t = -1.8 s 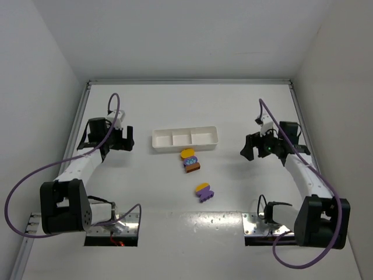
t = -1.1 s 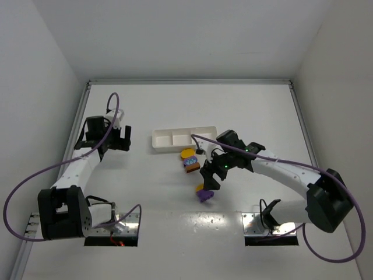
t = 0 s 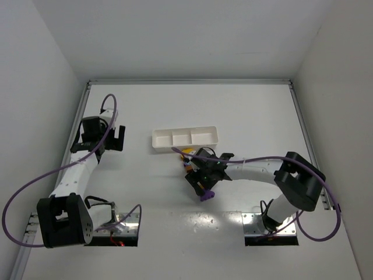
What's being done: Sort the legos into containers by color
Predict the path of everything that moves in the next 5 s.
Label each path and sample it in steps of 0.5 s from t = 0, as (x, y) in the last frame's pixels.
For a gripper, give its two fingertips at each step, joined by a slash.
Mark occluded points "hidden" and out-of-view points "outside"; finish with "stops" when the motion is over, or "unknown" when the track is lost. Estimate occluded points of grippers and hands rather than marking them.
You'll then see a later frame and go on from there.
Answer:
small purple lego brick: (207, 196) (207, 194) (206, 164) (205, 128) (192, 118) (184, 118) (180, 118) (177, 121) (174, 130) (166, 140) (160, 137)
purple curved lego brick: (204, 191) (205, 190) (205, 160) (206, 124) (195, 114) (187, 114) (184, 114) (182, 116) (189, 114) (204, 109) (207, 112)
yellow arched lego brick: (202, 187) hidden hidden hidden (199, 110) (191, 111) (187, 111) (185, 114) (193, 111) (207, 105) (210, 108)
robot's left gripper: (101, 138)/(121, 142) (102, 139)/(121, 143) (123, 134)/(139, 144) (143, 133)/(155, 144) (170, 122)/(180, 130) (170, 111)/(182, 117) (172, 111)/(183, 115) (175, 114)/(180, 115) (172, 126)/(177, 128) (162, 131)/(168, 133) (155, 134)/(162, 136)
robot's right gripper: (198, 193)/(208, 183) (199, 192)/(208, 183) (192, 153)/(203, 147) (201, 119)/(213, 122) (189, 107)/(200, 113) (181, 106)/(192, 113) (175, 107)/(186, 113) (174, 107)/(185, 112) (182, 105)/(193, 110) (199, 104)/(211, 110) (202, 106)/(214, 111)

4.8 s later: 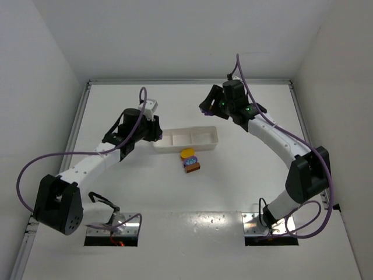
small purple lego brick: (159, 136) (163, 139) (166, 141) stops
purple curved lego brick: (207, 112) (207, 113) (205, 113) (194, 117) (187, 118) (183, 120) (183, 120) (183, 122) (181, 125) (178, 129) (176, 132)
yellow arched lego brick: (210, 107) (210, 108) (209, 109) (198, 114) (192, 116) (187, 118) (187, 119) (186, 121) (185, 123) (182, 128) (180, 131)
robot's left gripper: (155, 129)/(162, 131) (159, 132)/(165, 135) (162, 131)/(175, 135) (177, 126)/(187, 130) (180, 125)/(189, 128) (179, 119)/(189, 122) (179, 119)/(185, 121) (176, 119)/(185, 121) (178, 119)/(184, 120) (177, 129)/(182, 130) (175, 126)/(177, 129)
robot's right gripper: (202, 106)/(214, 110) (201, 107)/(213, 111) (200, 107)/(212, 112) (189, 110)/(199, 117) (182, 111)/(192, 119) (178, 113)/(187, 121) (177, 114)/(186, 122) (177, 116)/(186, 125) (176, 116)/(185, 124) (177, 107)/(189, 119) (197, 126)/(201, 127)

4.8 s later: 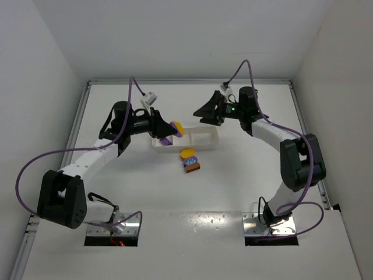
purple curved lego brick: (175, 129) (177, 135) (179, 140) (181, 143) (182, 144) (183, 145) (177, 145) (161, 138) (162, 140) stops
yellow arched lego brick: (179, 128) (181, 134) (183, 140) (184, 142) (185, 143) (187, 142) (204, 131) (211, 125) (212, 126) (211, 129) (212, 134)
robot's left gripper: (174, 128)/(177, 130) (177, 135)/(178, 137) (180, 139)/(181, 141) (182, 142)/(182, 144) (182, 142)/(182, 145) (182, 143)/(183, 146) (178, 146)/(179, 149) (156, 131)/(162, 133) (151, 132)/(164, 136) (154, 120)/(169, 126) (155, 123)/(169, 128)
robot's right gripper: (193, 114)/(199, 120) (195, 141)/(196, 134) (189, 148)/(191, 137) (186, 146)/(187, 138) (186, 145)/(186, 142) (188, 144)/(188, 141) (206, 131)/(207, 129) (212, 125)/(215, 123) (213, 127)/(216, 125) (211, 129)/(214, 128) (207, 132)/(215, 130)

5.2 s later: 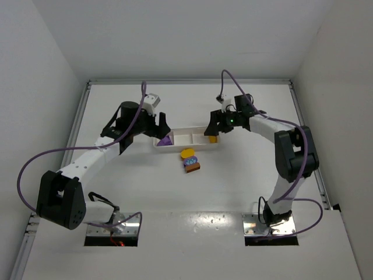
yellow oval lego brick: (187, 153) (187, 153) (187, 153) (187, 153) (187, 154) (185, 156) (187, 159) (184, 162) (183, 160) (180, 156) (175, 151)
robot's left gripper: (156, 123)/(170, 129) (159, 131)/(171, 139) (152, 128)/(166, 135) (151, 131)/(164, 138) (150, 134)/(163, 141) (150, 134)/(163, 141) (151, 136)/(164, 144) (169, 152)/(176, 159) (175, 155)/(179, 160) (176, 156)/(180, 159) (172, 151)/(173, 151)
robot's right gripper: (205, 134)/(215, 130) (199, 149)/(205, 142) (185, 168)/(201, 159) (183, 166)/(201, 158) (185, 166)/(203, 159) (189, 168)/(201, 163) (193, 172)/(205, 166) (193, 174)/(201, 163) (193, 172)/(200, 161) (190, 169)/(197, 157) (191, 168)/(198, 157)

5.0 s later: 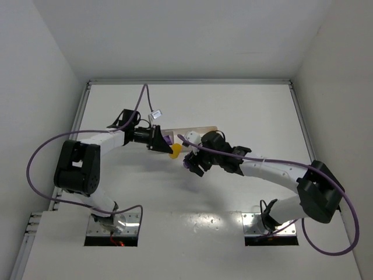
yellow oval lego brick: (175, 151) (172, 137) (189, 126) (206, 132) (207, 137) stops
purple lego with blue flower print: (188, 162) (193, 160) (210, 152) (229, 142) (226, 145) (211, 150) (201, 147) (194, 146) (172, 132) (156, 127) (158, 131)
robot's left gripper: (172, 151)/(173, 151) (165, 137)/(168, 138) (185, 126)/(188, 127) (203, 131)/(206, 133) (201, 133)/(208, 136) (199, 140)/(204, 146) (196, 148)/(201, 153) (195, 147)/(198, 149) (166, 128)/(169, 129) (151, 128)/(157, 129) (154, 132)/(160, 133)
robot's right gripper: (191, 168)/(198, 157) (194, 167)/(202, 156) (211, 157)/(222, 149) (230, 146)/(243, 141) (226, 150)/(238, 145) (207, 157)/(214, 146) (201, 157)/(207, 144) (199, 156)/(205, 143) (204, 160)/(211, 147) stops

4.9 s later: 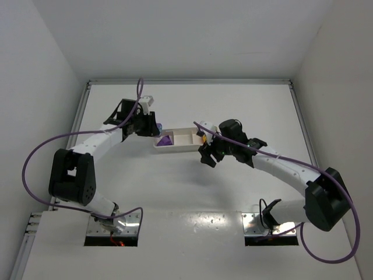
purple lego with blue flower print: (157, 129) (162, 136) hidden hidden hidden hidden hidden hidden hidden (164, 136) (164, 136)
brown lego brick: hidden hidden hidden hidden hidden hidden hidden hidden (188, 170) (200, 178) (205, 181)
robot's left gripper: (153, 132)/(159, 132) (151, 136)/(163, 137) (168, 141)/(176, 143) (176, 146)/(181, 148) (177, 147)/(183, 149) (180, 149)/(185, 151) (181, 150)/(183, 151) (181, 151)/(183, 151) (181, 154)/(181, 154) (172, 156)/(177, 159) (165, 153)/(172, 158)
robot's right gripper: (202, 160)/(209, 148) (202, 160)/(209, 148) (193, 156)/(198, 144) (188, 162)/(191, 149) (182, 161)/(185, 147) (181, 158)/(184, 144) (181, 158)/(184, 144) (181, 158)/(185, 145) (183, 164)/(187, 144) (204, 172)/(208, 154) (215, 181)/(217, 164)

